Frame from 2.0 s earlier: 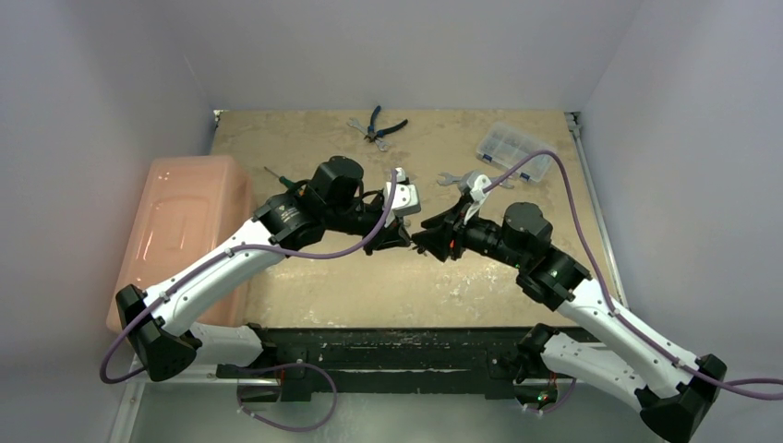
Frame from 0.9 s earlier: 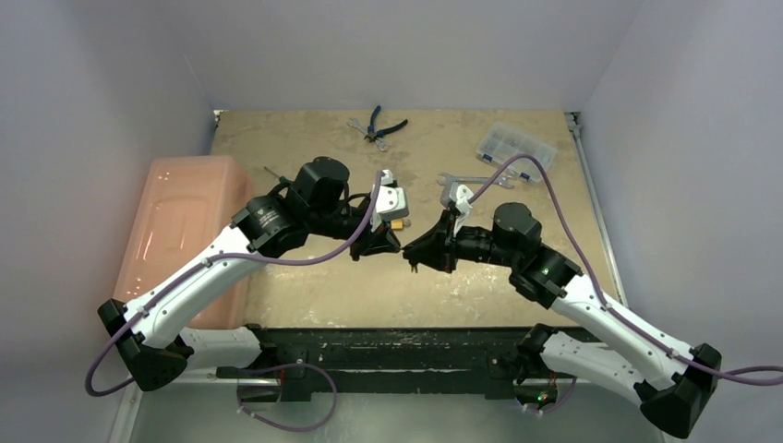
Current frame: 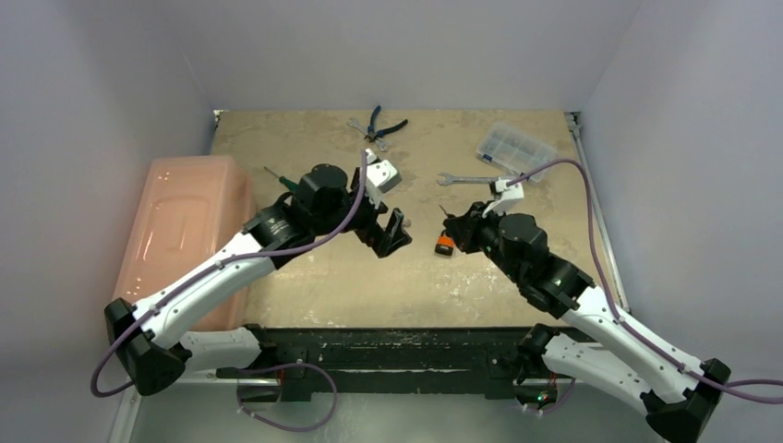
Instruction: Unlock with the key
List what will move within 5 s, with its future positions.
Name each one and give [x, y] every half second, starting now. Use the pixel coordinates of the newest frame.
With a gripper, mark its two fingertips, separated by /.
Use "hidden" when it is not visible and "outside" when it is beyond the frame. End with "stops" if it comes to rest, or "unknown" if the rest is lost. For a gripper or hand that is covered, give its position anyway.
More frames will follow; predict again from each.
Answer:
bunch of black-headed keys: [447, 220] [479, 224] [490, 226] [491, 226] [477, 221] [430, 230] [420, 233] [410, 235] [408, 231] [401, 230] [390, 227]
robot's left gripper: [389, 210]/[412, 238] [407, 231]/[433, 240] [426, 233]/[451, 239] [429, 237]/[452, 243] [425, 228]/[445, 238] [405, 196]/[420, 210] [405, 204]/[412, 213] [409, 209]/[412, 214] [409, 212]/[409, 212] [400, 205]/[400, 205] [388, 207]/[389, 206]
robot's right gripper: [447, 220]/[449, 220] [477, 224]/[480, 225] [488, 227]/[490, 228] [489, 226]/[491, 227] [475, 221]/[477, 222] [428, 230]/[429, 230] [411, 229]/[412, 228] [406, 226]/[407, 225] [404, 226]/[405, 225] [404, 229]/[423, 211] [398, 250]/[419, 228]

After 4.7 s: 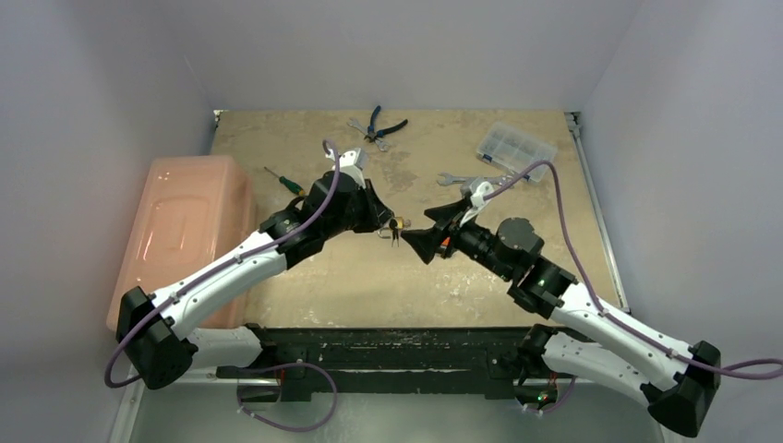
bunch of black-headed keys: [395, 231] [385, 223] [388, 225] [389, 228] [389, 229] [389, 230] [390, 234] [392, 238] [397, 242] [412, 235] [443, 227]
robot's left gripper: [392, 214]/[392, 214] [382, 208]/[383, 208] [384, 213]/[384, 213] [386, 217]/[386, 217] [387, 218]/[387, 218] [386, 217]/[386, 217] [379, 216]/[394, 207] [370, 205]/[392, 204] [400, 210]/[413, 214] [401, 214]/[418, 218] [387, 213]/[415, 218]
robot's right gripper: [402, 232]/[424, 213] [388, 250]/[409, 226] [386, 236]/[401, 221] [382, 229]/[395, 217] [385, 229]/[394, 220] [386, 224]/[387, 223] [387, 224]/[388, 223] [392, 229]/[393, 228] [396, 231]/[396, 230] [401, 227]/[402, 226] [442, 224]/[443, 223]

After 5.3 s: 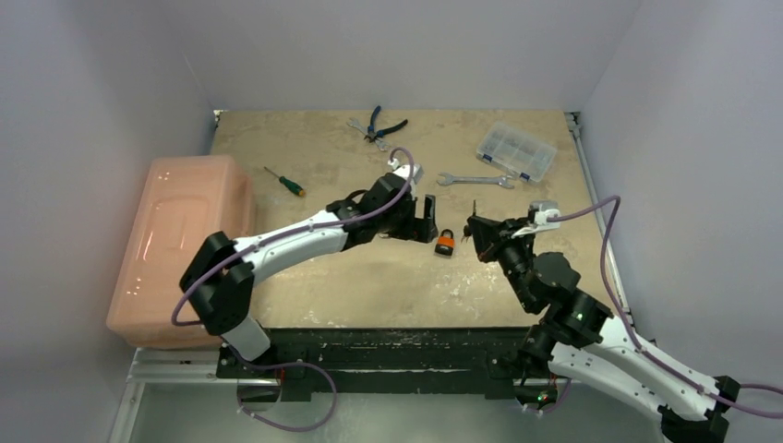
bunch of black-headed keys: [470, 223] [494, 224] [493, 225] [493, 226] [491, 225] [488, 225] [485, 225] [477, 225] [438, 220] [399, 215] [395, 215]
orange and black padlock: [445, 242] [445, 242] hidden hidden hidden hidden hidden [429, 198] [407, 187] [383, 178] [376, 175]
robot's left gripper: [407, 227]/[436, 233] [426, 231]/[453, 241] [436, 235]/[460, 246] [435, 241]/[456, 249] [436, 241]/[455, 247] [440, 241]/[454, 245] [435, 235]/[449, 236] [426, 204]/[439, 201] [402, 177]/[412, 169] [382, 184]/[391, 175] [374, 179]/[382, 169]
robot's right gripper: [470, 217]/[471, 217] [493, 218]/[494, 218] [494, 219]/[495, 219] [493, 220]/[494, 220] [490, 220]/[492, 220] [490, 220]/[492, 220] [495, 218]/[496, 218] [477, 220]/[478, 220] [434, 224]/[435, 224] [398, 210]/[399, 210] [396, 209]/[397, 209]

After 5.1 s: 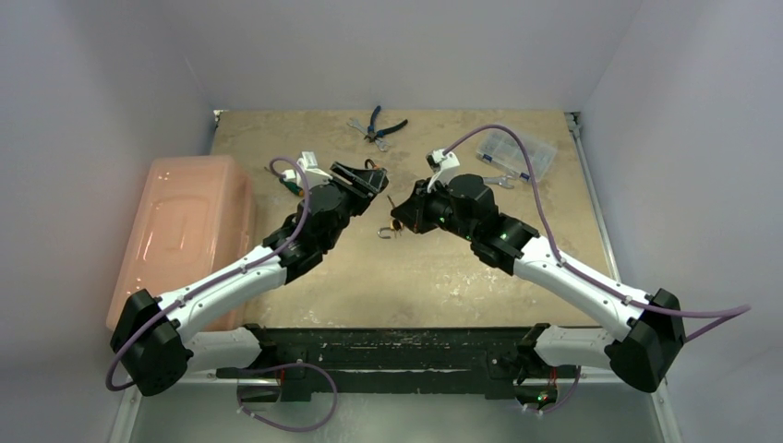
bunch of black-headed keys: [395, 215] [393, 213] [394, 211] [394, 210] [396, 208] [396, 205] [394, 204] [391, 203] [390, 201] stops
robot's right gripper: [394, 210]/[395, 210] [391, 207]/[392, 207] [393, 205]/[394, 205] [394, 204]/[395, 204] [393, 203]/[394, 203] [395, 199]/[396, 198] [392, 199]/[393, 198] [391, 197]/[392, 196] [389, 194]/[390, 194] [389, 189]/[390, 188] [386, 188]/[387, 187]

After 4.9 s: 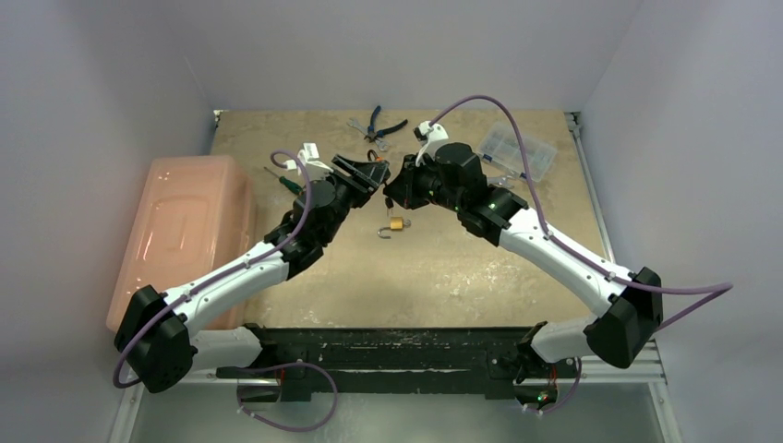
orange and black padlock: [377, 164] [377, 163] [377, 159] [376, 153] [380, 160] [383, 172] [382, 176] [381, 178] stops
robot's left gripper: [378, 172]/[386, 164] [379, 172]/[387, 164] [379, 170]/[386, 162] [380, 161]/[387, 153] [381, 166]/[388, 157] [384, 179]/[391, 169] [382, 183]/[389, 173] stops
robot's right gripper: [386, 188]/[387, 188] [386, 186]/[387, 186] [386, 183]/[387, 183] [386, 172]/[387, 172] [387, 179]/[389, 178] [385, 187]/[397, 184] [389, 190]/[400, 188] [390, 196]/[399, 194] [390, 199]/[395, 197] stops

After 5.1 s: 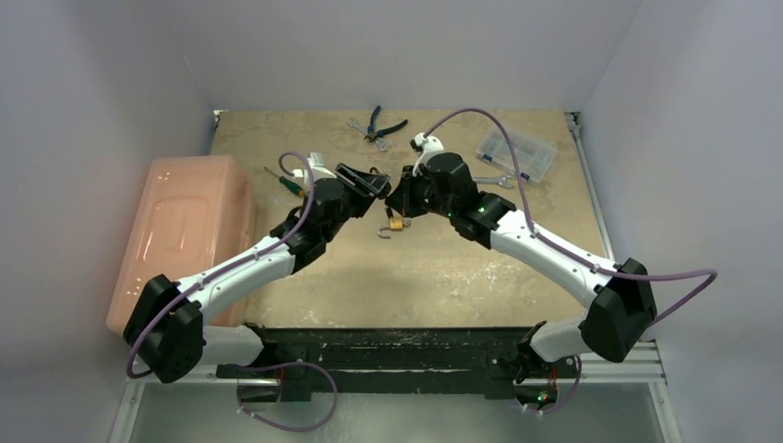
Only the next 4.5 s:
bunch of black-headed keys: [389, 208] [384, 201] [382, 197] [384, 198] [385, 195] [385, 192] [387, 189] [389, 188] [393, 195] [397, 207]
orange and black padlock: [378, 181] [373, 177] [371, 174] [372, 173] [373, 169] [374, 165] [376, 160] [378, 159] [383, 165] [390, 178]
robot's left gripper: [380, 188]/[387, 178] [377, 183]/[383, 172] [374, 181]/[380, 171] [375, 181]/[381, 170] [376, 177]/[382, 166] [377, 173]/[384, 163] [379, 171]/[385, 161] [382, 169]/[387, 159] [386, 175]/[392, 166] [390, 187]/[397, 178]
robot's right gripper: [389, 199]/[389, 199] [385, 191]/[385, 191] [382, 188]/[382, 188] [383, 187]/[383, 187] [385, 183]/[385, 183] [386, 180]/[386, 180] [388, 178]/[388, 178] [390, 177]/[390, 177] [392, 178]/[398, 178] [404, 176]/[419, 173]

